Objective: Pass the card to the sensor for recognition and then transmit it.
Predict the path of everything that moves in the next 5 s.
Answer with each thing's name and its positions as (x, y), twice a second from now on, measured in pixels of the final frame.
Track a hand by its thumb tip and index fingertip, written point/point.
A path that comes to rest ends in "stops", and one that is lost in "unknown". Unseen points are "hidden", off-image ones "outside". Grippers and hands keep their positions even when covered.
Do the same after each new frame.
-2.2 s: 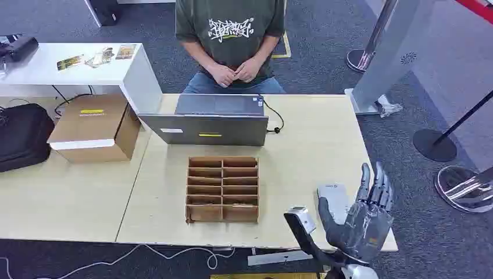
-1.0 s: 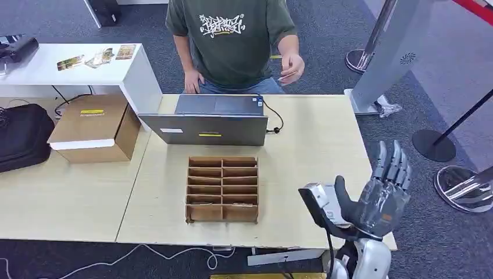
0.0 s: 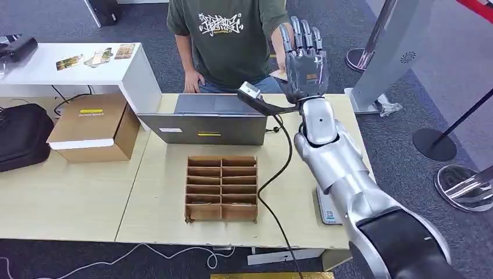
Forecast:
gold printed card: (282, 76) (277, 79) (279, 76) (281, 71) (280, 85) (287, 93) (302, 91) (316, 98) (322, 115) (332, 138) (349, 158)
robot hand: (279, 80)/(282, 25) (277, 86)/(271, 35) (278, 80)/(273, 42) (281, 74)/(277, 58) (283, 85)/(285, 74) (292, 92)/(298, 81) (307, 91)/(314, 80) (322, 98)/(329, 89) (327, 114)/(334, 107) (338, 138)/(346, 130) (355, 158)/(363, 152)
human hand on the left: (205, 83)/(199, 93) (204, 83)/(199, 93) (204, 83)/(199, 93) (204, 83)/(199, 93) (205, 82)/(201, 92) (207, 80)/(207, 91) (207, 78)/(210, 90) (203, 82)/(200, 92) (200, 90)/(195, 95) stops
human hand on the right: (281, 69)/(288, 74) (273, 75)/(279, 79) (271, 75)/(273, 84) (273, 68)/(274, 83) (278, 78)/(281, 90) (281, 89)/(287, 98) (289, 94)/(297, 103) (318, 97)/(330, 105) (322, 104)/(339, 111) (330, 109)/(347, 113) (334, 110)/(350, 113)

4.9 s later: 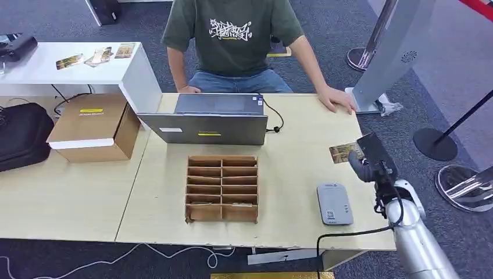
gold printed card: (346, 153) (359, 178) (357, 185) (354, 192) (347, 193) (343, 189) (352, 183) (366, 176) (380, 169) (392, 160) (402, 150)
robot hand: (352, 153)/(360, 146) (365, 180)/(374, 173) (363, 186)/(371, 180) (360, 193)/(369, 187) (353, 193)/(361, 188) (349, 189)/(355, 183) (357, 183)/(365, 177) (371, 177)/(381, 171) (384, 172)/(397, 165) (396, 165)/(407, 159) (406, 159)/(415, 152)
human hand on the right: (334, 110)/(350, 113) (335, 110)/(350, 113) (335, 110)/(350, 113) (336, 110)/(350, 113) (336, 109)/(350, 113) (337, 109)/(350, 113) (336, 109)/(350, 113) (335, 109)/(349, 113) (335, 109)/(349, 113) (323, 97)/(330, 102) (303, 77)/(300, 85)

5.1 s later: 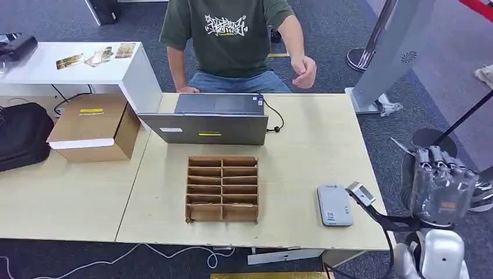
gold printed card: (404, 148) (364, 102) (318, 52) (301, 37) (279, 34) (164, 36) (133, 41) (128, 46) (123, 51) stops
pale gold card: (99, 57) (99, 57) (99, 57) (99, 57) (99, 57) (99, 57) (99, 57) (99, 57) (99, 57) (91, 57) (85, 58)
robot hand: (408, 157)/(417, 150) (364, 109)/(373, 102) (322, 59)/(326, 47) (305, 44)/(307, 31) (300, 56)/(305, 18) (298, 64)/(306, 11) (317, 83)/(331, 33) (340, 107)/(362, 61) (364, 130)/(394, 89) (364, 176)/(395, 135) (359, 213)/(390, 174)
human hand on the left: (199, 91)/(193, 96) (199, 91)/(193, 96) (198, 91)/(192, 96) (197, 91)/(192, 96) (197, 91)/(192, 96) (197, 91)/(192, 96) (197, 90)/(192, 95) (197, 89)/(191, 95) (196, 89)/(191, 95) (137, 73)/(120, 79) (88, 60)/(63, 66)
human hand on the right: (300, 72)/(293, 82) (307, 65)/(298, 76) (306, 40)/(300, 51) (301, 32)/(298, 42) (282, 31)/(275, 34) (171, 27)/(168, 33) (180, 45)/(180, 52) (224, 68)/(227, 76) (267, 92)/(273, 99) (270, 92)/(276, 100) (272, 92)/(277, 100)

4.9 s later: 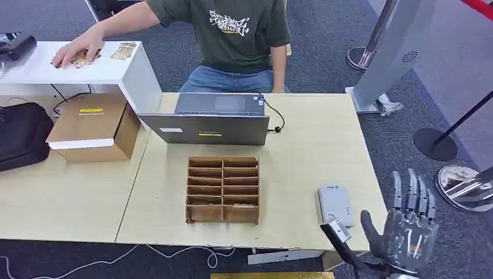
dark gold card: (66, 60) (68, 59) (69, 58) (71, 57) (69, 56) (68, 56) (71, 54) (77, 52) stops
pale gold card: (85, 58) (81, 57) (77, 57) (74, 56) (71, 55) (69, 56) (73, 55) (77, 52) stops
robot hand: (364, 212)/(396, 173) (337, 219)/(365, 177) (310, 226)/(335, 182) (285, 227)/(306, 182) (268, 226)/(281, 180) (259, 229)/(265, 182) (252, 226)/(257, 179) (246, 224)/(251, 177) (247, 224)/(251, 178) (249, 224)/(249, 179) (249, 224)/(246, 181)
human hand on the left: (89, 60)/(63, 66) (85, 60)/(63, 66) (80, 59)/(64, 66) (77, 59)/(62, 67) (72, 61)/(58, 65) (65, 59)/(57, 58) (65, 55)/(60, 53) (75, 55)/(68, 48) (75, 56)/(70, 50) (72, 56)/(70, 51) (71, 56)/(69, 52)

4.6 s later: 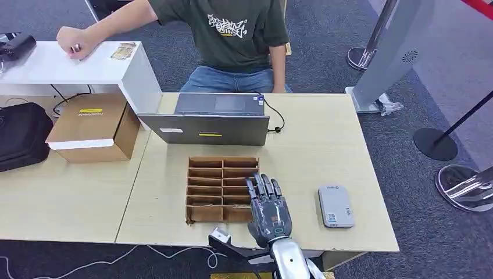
dark gold card: (75, 51) (74, 51) (74, 51) (72, 51) (68, 51) (64, 52) (66, 53) (66, 54) stops
pale gold card: (75, 51) (74, 51) (74, 51) (72, 51) (68, 51) (64, 52) (66, 53) (66, 54) stops
human hand on the left: (72, 56)/(70, 52) (71, 56)/(69, 52) (70, 56)/(67, 52) (67, 55)/(64, 51) (62, 56)/(58, 51) (60, 57)/(49, 54) (63, 59)/(53, 55) (64, 59)/(56, 55) (69, 62)/(57, 55) (70, 63)/(60, 59) (73, 64)/(60, 62)

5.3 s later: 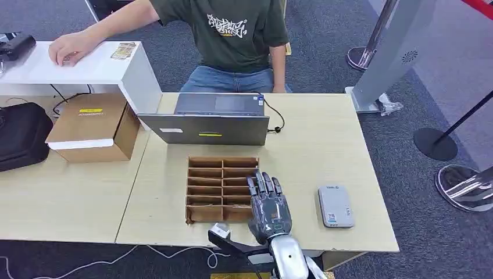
cardboard divider box: (222, 190) (222, 190) (222, 191) (224, 196) (226, 201) (226, 201) (226, 201) (226, 201) (226, 201) (226, 200) (224, 198)
gold printed card: (243, 206) (243, 206) (243, 206) (241, 209) (238, 214) (238, 214) (238, 214) (238, 214) (238, 214) (237, 213) (235, 211)
robot hand: (250, 221)/(250, 179) (250, 222)/(248, 183) (250, 218)/(248, 191) (250, 214)/(247, 197) (250, 213)/(248, 200) (251, 213)/(250, 188) (255, 214)/(256, 171) (261, 220)/(265, 175) (267, 225)/(274, 178) (268, 227)/(275, 180) (261, 225)/(264, 179)
human hand on the right: (273, 92)/(279, 100) (273, 92)/(278, 100) (237, 35)/(234, 38) (215, 1)/(208, 1) outside outside outside outside outside (278, 92)/(284, 100) (277, 92)/(282, 100)

